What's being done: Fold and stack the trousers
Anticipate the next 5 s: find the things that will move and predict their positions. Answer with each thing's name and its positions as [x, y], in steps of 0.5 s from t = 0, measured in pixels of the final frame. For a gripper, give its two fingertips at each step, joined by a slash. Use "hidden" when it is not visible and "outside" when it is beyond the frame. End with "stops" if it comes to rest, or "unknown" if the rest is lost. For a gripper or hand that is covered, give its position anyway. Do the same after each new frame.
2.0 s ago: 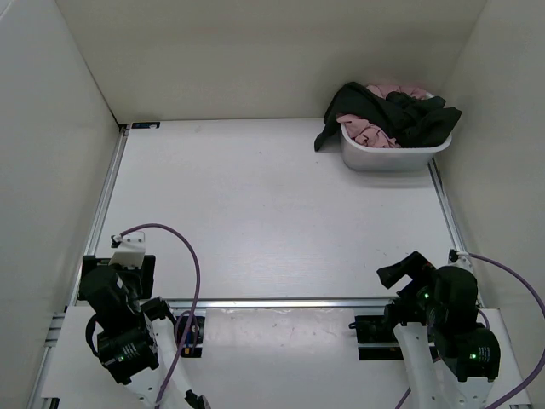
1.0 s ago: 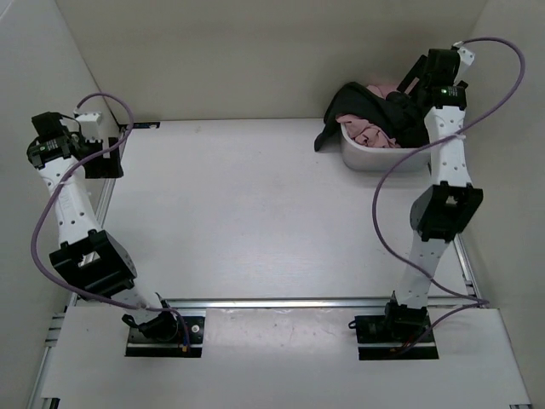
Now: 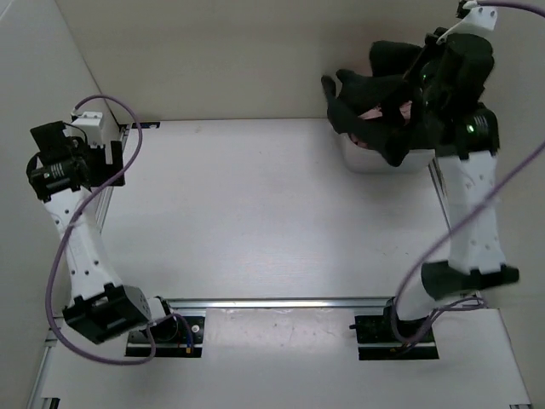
black trousers: [385, 101] [349, 156] [299, 232] [294, 239] [294, 239] [294, 240] [294, 240] [287, 239] [303, 254] [293, 235] [278, 236]
robot's left gripper: [87, 173]/[122, 173] [71, 172]/[112, 175] [78, 155]/[115, 159] [88, 157]/[122, 175] [200, 184]/[215, 205] [250, 251]/[256, 276] [262, 272]/[263, 277] [189, 235]/[190, 236] [103, 207]/[104, 207] [119, 157]/[138, 181] [269, 253]/[263, 281]
robot's right gripper: [420, 53]/[420, 53] [396, 53]/[396, 53] [272, 130]/[299, 132] [350, 198]/[381, 203] [342, 242]/[367, 256] [338, 236]/[362, 252] [339, 238]/[354, 250] [362, 223]/[362, 223] [425, 195]/[425, 195] [395, 192]/[395, 192] [397, 204]/[397, 204]

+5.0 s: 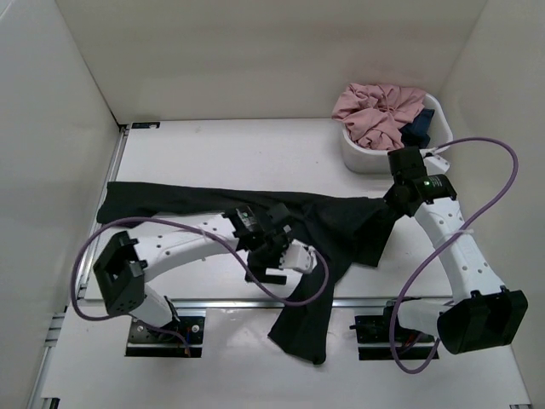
black trousers: [278, 236] [278, 238] [279, 238] [279, 231] [284, 226] [283, 227] [283, 228] [282, 221] [277, 193] [284, 190] [284, 190]
robot's left gripper: [269, 253]/[263, 282] [288, 298]/[280, 325] [291, 311]/[290, 315] [246, 249]/[246, 250] [183, 212]/[188, 219] [176, 206]/[193, 228] [203, 244]/[216, 267] [182, 202]/[185, 205] [187, 119]/[201, 139] [98, 158]/[127, 166] [98, 208]/[125, 207]
robot's right gripper: [397, 204]/[397, 204] [403, 211]/[403, 211] [413, 222]/[413, 222] [419, 226]/[419, 226] [401, 229]/[401, 229] [382, 212]/[382, 212] [385, 213]/[385, 213] [390, 213]/[390, 213] [382, 180]/[397, 189] [378, 196]/[402, 211] [348, 230]/[369, 247]

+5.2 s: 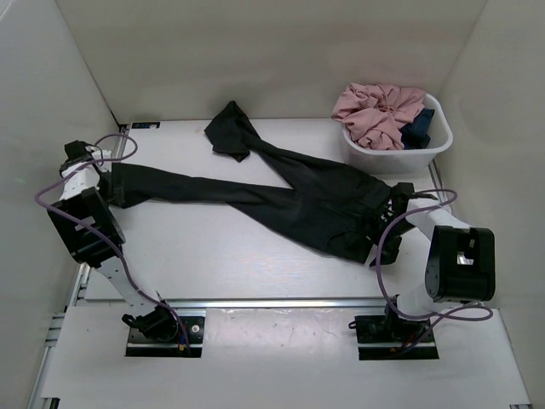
black trousers: [284, 190] [275, 185] [269, 186] [276, 195] [276, 195] [277, 194] [279, 206] [280, 229] [283, 244] [283, 245] [277, 236]
robot's left gripper: [93, 204]/[120, 203] [76, 207]/[107, 207] [75, 200]/[105, 203] [125, 182]/[148, 186] [120, 190]/[143, 186] [128, 198]/[129, 198] [100, 215]/[101, 215] [99, 260]/[101, 260] [83, 266]/[99, 266] [98, 230]/[116, 235] [100, 241]/[117, 243]
robot's right gripper: [347, 246]/[369, 264] [354, 252]/[354, 252] [397, 182]/[397, 182] [394, 193]/[394, 193] [398, 198]/[398, 198] [418, 183]/[418, 183] [413, 218]/[413, 219] [408, 264]/[408, 264] [418, 261]/[430, 290] [391, 217]/[417, 235] [367, 235]/[389, 251]

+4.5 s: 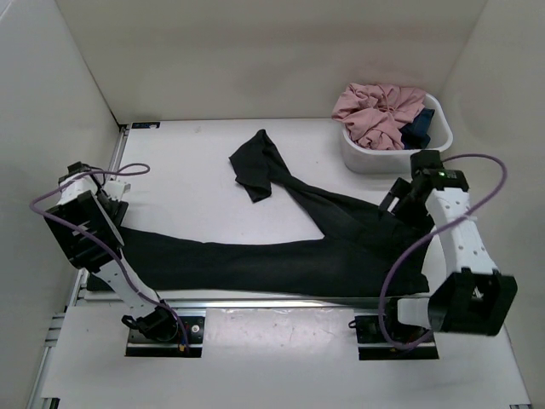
black trousers: [283, 245] [277, 236] [278, 230] [279, 227] [279, 228] [279, 230] [272, 236] [266, 242] stops
robot's left gripper: [99, 233]/[116, 238] [100, 241]/[117, 242] [95, 231]/[114, 232] [185, 145]/[204, 161] [222, 165]/[240, 176] [226, 179]/[227, 179] [168, 163]/[170, 164] [113, 159]/[135, 170] [111, 206]/[135, 217] [134, 214]/[136, 215] [128, 187]/[129, 187]
robot's right gripper: [383, 219]/[409, 236] [366, 227]/[388, 242] [361, 203]/[383, 219] [390, 191]/[414, 210] [391, 245]/[409, 269] [387, 255]/[399, 272] [407, 268]/[408, 270] [406, 273]/[407, 275] [423, 221]/[439, 241] [385, 194]/[402, 210] [390, 203]/[390, 203]

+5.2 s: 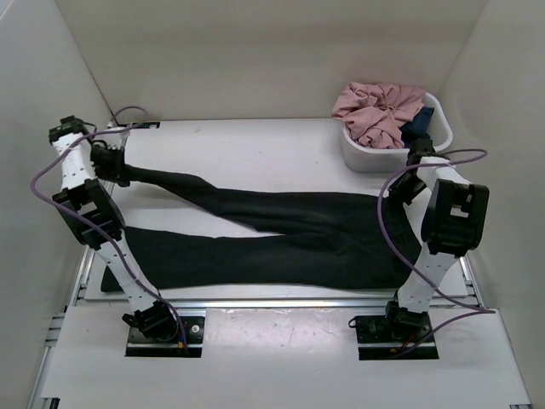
black trousers: [267, 239] [268, 239] [270, 239] [270, 239] [270, 239] [268, 236] [258, 231] [260, 241] [261, 249] [267, 258] [268, 259]
robot's left gripper: [128, 184]/[129, 184] [149, 181]/[150, 181] [115, 156]/[135, 154] [120, 165]/[141, 162] [127, 168]/[147, 167] [132, 170]/[134, 170] [92, 171]/[94, 172] [95, 226]/[97, 227] [101, 268]/[103, 269] [103, 300]/[111, 301] [63, 245]/[80, 248]
robot's right gripper: [392, 204]/[392, 204] [390, 199]/[390, 199] [397, 206]/[397, 206] [397, 204]/[397, 204] [396, 205]/[396, 205] [402, 181]/[402, 181] [410, 193]/[410, 193] [411, 209]/[411, 209] [420, 238]/[420, 238] [422, 266]/[428, 275] [433, 212]/[453, 234]

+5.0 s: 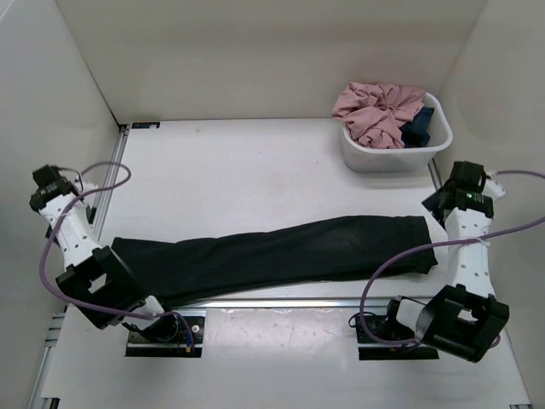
black trousers: [268, 259] [274, 261] [278, 238] [279, 221] [279, 221] [276, 221] [260, 225] [240, 230] [238, 233] [242, 233] [244, 233]
robot's left gripper: [63, 245]/[80, 248] [126, 284]/[134, 286] [129, 233]/[135, 234] [131, 232]/[137, 234] [131, 234]/[138, 235] [130, 235]/[139, 237] [141, 238]/[150, 240] [144, 237]/[153, 239] [145, 235]/[155, 238] [137, 199]/[152, 205] [233, 237]/[241, 245]
robot's right gripper: [433, 211]/[453, 233] [384, 262]/[386, 264] [386, 241]/[387, 242] [402, 203]/[420, 226] [405, 214]/[416, 237] [411, 221]/[413, 224] [383, 178]/[387, 179] [266, 215]/[270, 213] [239, 239]/[259, 223] [279, 205]/[303, 196] [287, 245]/[301, 234]

